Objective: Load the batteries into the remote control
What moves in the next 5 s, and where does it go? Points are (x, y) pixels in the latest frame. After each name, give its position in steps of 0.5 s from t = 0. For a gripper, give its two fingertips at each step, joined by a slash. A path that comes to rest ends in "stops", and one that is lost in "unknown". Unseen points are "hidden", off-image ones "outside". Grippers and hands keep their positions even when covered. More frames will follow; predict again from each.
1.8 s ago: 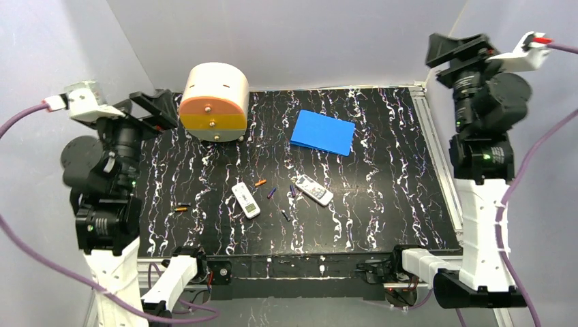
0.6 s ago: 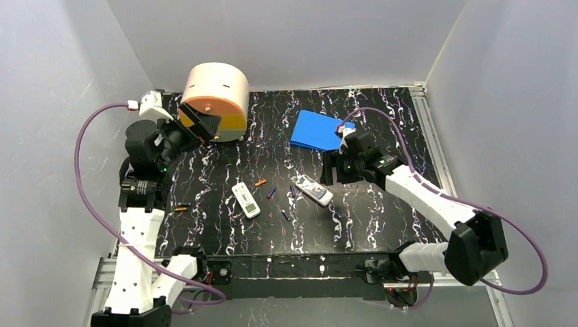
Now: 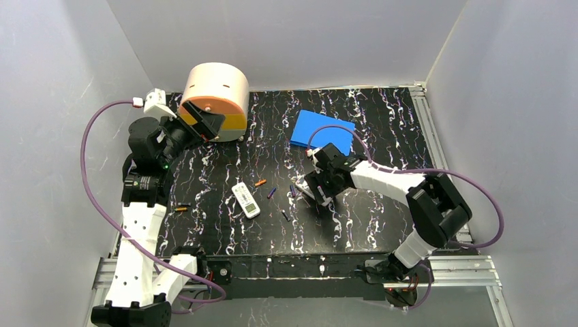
white remote control: (313, 190) (313, 190) (301, 171) (292, 162) (283, 149) (278, 136) (278, 135) (279, 136) (280, 138) (280, 137) (276, 120)
white battery cover: hidden hidden hidden hidden (292, 149) (291, 147) (291, 145) (292, 145) (293, 146) (294, 144) (291, 130)
robot's left gripper: (202, 125)/(223, 114) (206, 125)/(226, 115) (235, 131)/(252, 124) (254, 165)/(267, 149) (268, 166)/(276, 145) (274, 149)/(279, 129) (277, 133)/(279, 122) (279, 134)/(281, 123) (279, 137)/(282, 123) (278, 142)/(281, 126) (270, 129)/(277, 114)
robot's right gripper: (317, 201)/(334, 192) (316, 199)/(328, 191) (303, 178)/(315, 175) (295, 172)/(304, 176) (288, 151)/(293, 157) (287, 138)/(289, 146) (287, 134)/(288, 144) (289, 138)/(298, 141) (285, 150)/(294, 145) (284, 146)/(287, 144) (281, 121)/(282, 122)

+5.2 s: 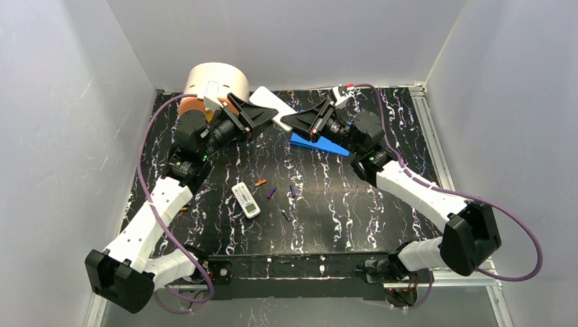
white remote control: (274, 108) (272, 105) (272, 104) (271, 103) (269, 104) (266, 106) (265, 107) (267, 108) (266, 108) (263, 113) (263, 118)
white battery cover: (288, 121) (286, 118) (286, 117) (286, 118) (284, 118) (282, 119) (281, 120) (283, 122) (291, 123) (313, 132) (328, 160)
robot's left gripper: (272, 119)/(277, 110) (276, 109)/(279, 102) (277, 104)/(277, 102) (277, 105)/(277, 103) (273, 109)/(273, 106) (266, 106)/(266, 104) (268, 107)/(268, 105) (269, 108)/(270, 106) (268, 107)/(269, 105) (269, 112)/(270, 111) (267, 121)/(269, 120)
robot's right gripper: (282, 118)/(282, 120) (280, 115)/(280, 117) (281, 112)/(279, 120) (283, 112)/(282, 115) (282, 117)/(282, 119) (280, 114)/(281, 123) (281, 117)/(282, 121) (282, 120)/(283, 128) (282, 122)/(282, 123) (295, 113)/(295, 114) (327, 166)/(328, 167)

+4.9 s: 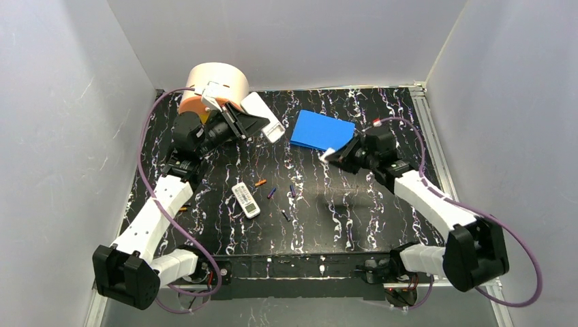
white remote control: (263, 117) (265, 123) (265, 123) (264, 113) (264, 99) (264, 99) (268, 114) (268, 129) (268, 131) (258, 135) (236, 143)
white battery cover: (328, 155) (326, 189) stops
robot's left gripper: (267, 120)/(268, 119) (269, 125)/(270, 125) (268, 125)/(270, 125) (268, 116)/(269, 116) (270, 100)/(270, 99) (269, 101)/(269, 96) (266, 119)/(266, 118) (268, 134)/(268, 133) (270, 135)/(271, 135) (262, 135)/(264, 136) (232, 140)/(235, 141)
robot's right gripper: (327, 158)/(328, 159) (326, 188)/(327, 189) (326, 183)/(338, 192) (313, 129)/(323, 134) (275, 106)/(278, 110) (275, 106)/(275, 107) (281, 119)/(281, 119) (281, 133)/(281, 132) (280, 136)/(282, 133) (298, 127)/(310, 122) (293, 160)/(306, 162)

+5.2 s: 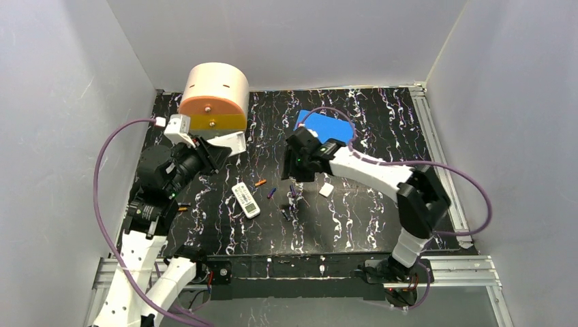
white remote control: (225, 146) (216, 157) (210, 164) (211, 164) (219, 162) (242, 148) (268, 129) (279, 122) stops
purple and blue battery: (271, 193) (271, 193) (271, 193) (271, 193) (271, 193) hidden (300, 107) (301, 111) (299, 115) stops
robot's left gripper: (226, 147)/(229, 147) (214, 159)/(218, 159) (211, 164)/(215, 164) (211, 165)/(215, 165) (219, 164)/(223, 164) (243, 148)/(246, 148) (271, 129)/(272, 129) (281, 123)/(281, 122) stops
robot's right gripper: (283, 178)/(297, 180) (271, 189)/(282, 191) (272, 194)/(279, 195) (275, 193)/(280, 194) (280, 190)/(281, 190) (297, 132)/(299, 132) (295, 108)/(297, 107) (300, 112)/(302, 112) (298, 118)/(300, 118) (296, 119)/(298, 118) (292, 119)/(299, 118)

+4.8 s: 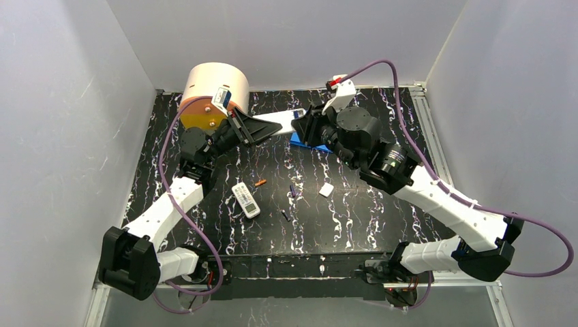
robot's right gripper: (293, 120)/(299, 119) (290, 116)/(303, 115) (299, 106)/(314, 106) (302, 118)/(308, 118) (290, 124)/(301, 124) (292, 125)/(302, 125) (296, 126)/(300, 126) (296, 128)/(300, 127) (297, 127)/(298, 127) (304, 119)/(305, 119) (303, 113)/(304, 113)

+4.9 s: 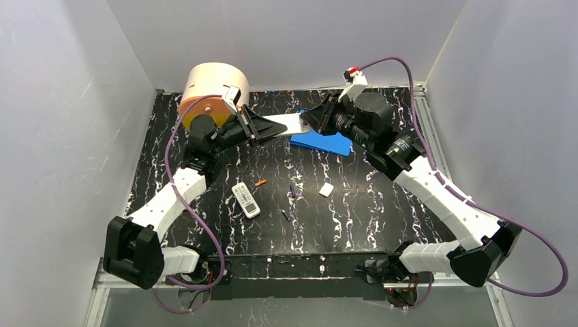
white remote control: (285, 125) (285, 121) (287, 120) (287, 115) (286, 111) (286, 109) (286, 109) (286, 109) (284, 148) (280, 181) (283, 193)
purple and blue battery: (303, 123) (303, 119) hidden hidden (303, 105) (303, 103) hidden (303, 103) (299, 148) (293, 186) hidden
robot's left gripper: (287, 128)/(287, 127) (288, 124)/(288, 122) (289, 122)/(289, 120) (289, 119)/(289, 117) (290, 112)/(289, 110) (291, 112)/(290, 109) (291, 111)/(290, 108) (290, 111)/(290, 109) (285, 149)/(286, 148) (280, 187)/(282, 186) (284, 199)/(287, 198)
robot's right gripper: (303, 114)/(305, 114) (302, 113)/(303, 113) (299, 113)/(306, 112) (303, 108)/(305, 108) (304, 98)/(306, 98) (303, 97)/(306, 97) (300, 94)/(309, 94) (304, 94)/(316, 94) (304, 136)/(319, 136) (307, 191)/(319, 191) (312, 199)/(320, 201)

